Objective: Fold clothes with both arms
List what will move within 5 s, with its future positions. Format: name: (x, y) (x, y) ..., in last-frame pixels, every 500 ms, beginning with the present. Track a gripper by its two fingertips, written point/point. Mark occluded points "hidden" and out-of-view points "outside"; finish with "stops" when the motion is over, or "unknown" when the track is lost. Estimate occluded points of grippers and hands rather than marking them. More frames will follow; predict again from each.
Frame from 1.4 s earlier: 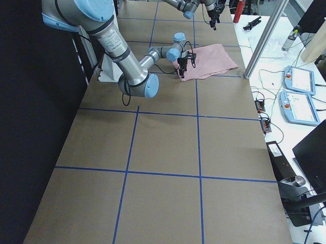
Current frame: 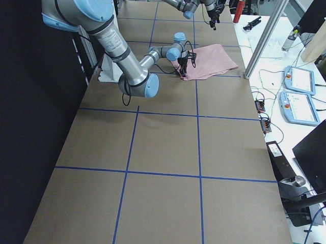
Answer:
pink cloth: (204, 62) (201, 64) (197, 67) (193, 69) (188, 70) (184, 71) stops
robot's left gripper: (218, 24)/(215, 31) (218, 25)/(215, 31) (217, 26)/(213, 32) (215, 28)/(212, 33) (201, 35)/(199, 40) (173, 45)/(173, 48) (156, 55)/(157, 56) (150, 57)/(151, 59) stops
robot's right gripper: (185, 75)/(185, 76) (185, 74)/(185, 74) (180, 75)/(180, 75) (168, 76)/(168, 76) (160, 75)/(159, 75) stops

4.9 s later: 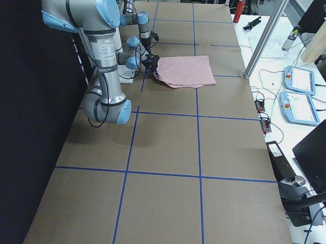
pink cloth: (184, 71) (184, 71) (184, 71) (184, 71) (184, 72) (178, 71) (175, 72) (175, 73) (177, 74) (180, 74) (181, 74)
robot's left gripper: (148, 58)/(150, 61) (149, 58)/(150, 61) (150, 59)/(151, 61) (150, 59)/(151, 60) (151, 59)/(151, 59) (152, 47)/(152, 47) (152, 39)/(152, 40) (160, 44)/(161, 44) (176, 48)/(176, 48) (196, 48)/(196, 49) (198, 42)/(196, 48)
robot's right gripper: (158, 74)/(157, 74) (157, 74)/(157, 74) (158, 74)/(157, 74) (157, 74)/(157, 74) (157, 75)/(157, 75) (154, 69)/(154, 70) (149, 63)/(149, 64) (156, 64)/(156, 65) (175, 68)/(175, 69) (199, 73)/(197, 77) (205, 71)/(203, 80)

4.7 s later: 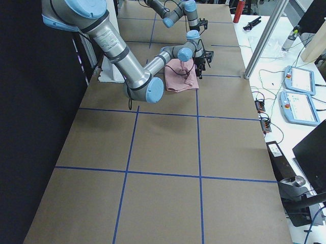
robot's left gripper: (198, 45)/(198, 49) (195, 38)/(193, 43) (196, 15)/(191, 21) outside outside outside stops
robot's right gripper: (204, 72)/(201, 79) (206, 74)/(204, 82) (210, 97)/(214, 107) (201, 140)/(208, 155) (176, 166)/(177, 185) (175, 165)/(174, 183) stops

